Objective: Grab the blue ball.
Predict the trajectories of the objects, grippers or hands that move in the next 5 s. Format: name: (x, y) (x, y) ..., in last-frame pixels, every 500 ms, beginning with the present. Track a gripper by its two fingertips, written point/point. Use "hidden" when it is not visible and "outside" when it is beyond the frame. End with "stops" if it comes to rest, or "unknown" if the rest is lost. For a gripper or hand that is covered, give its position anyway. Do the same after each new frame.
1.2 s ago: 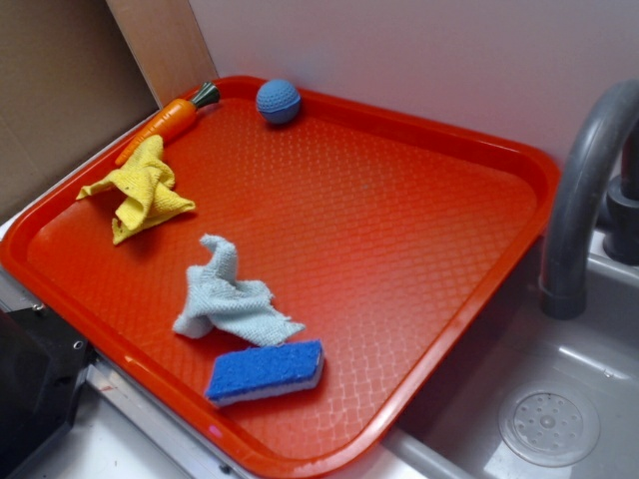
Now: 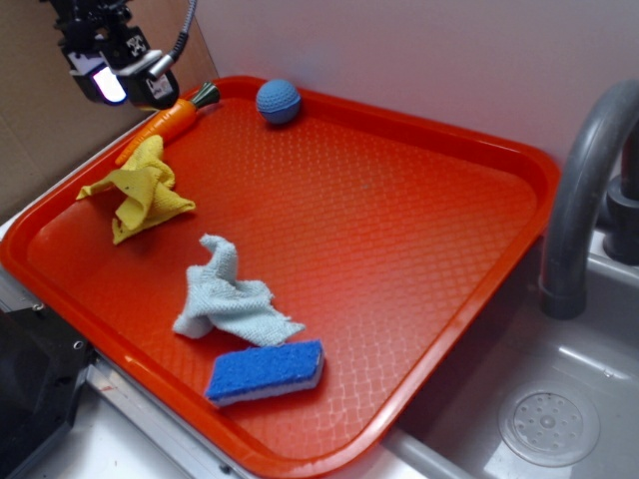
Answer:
blue crocheted ball: (278, 102) (278, 102) (278, 102) (278, 102) (280, 103) (284, 105) (288, 107) (292, 109) (284, 109) (269, 106) (260, 104)
robot's right gripper: (125, 94)/(164, 97) (125, 93)/(164, 96) (230, 75)/(279, 91) (230, 84)/(276, 100) (209, 76)/(253, 86) (223, 86)/(266, 95) (252, 99)/(296, 114) (267, 109)/(310, 128) (277, 118)/(309, 131) (276, 124)/(304, 136) (215, 107)/(242, 117)

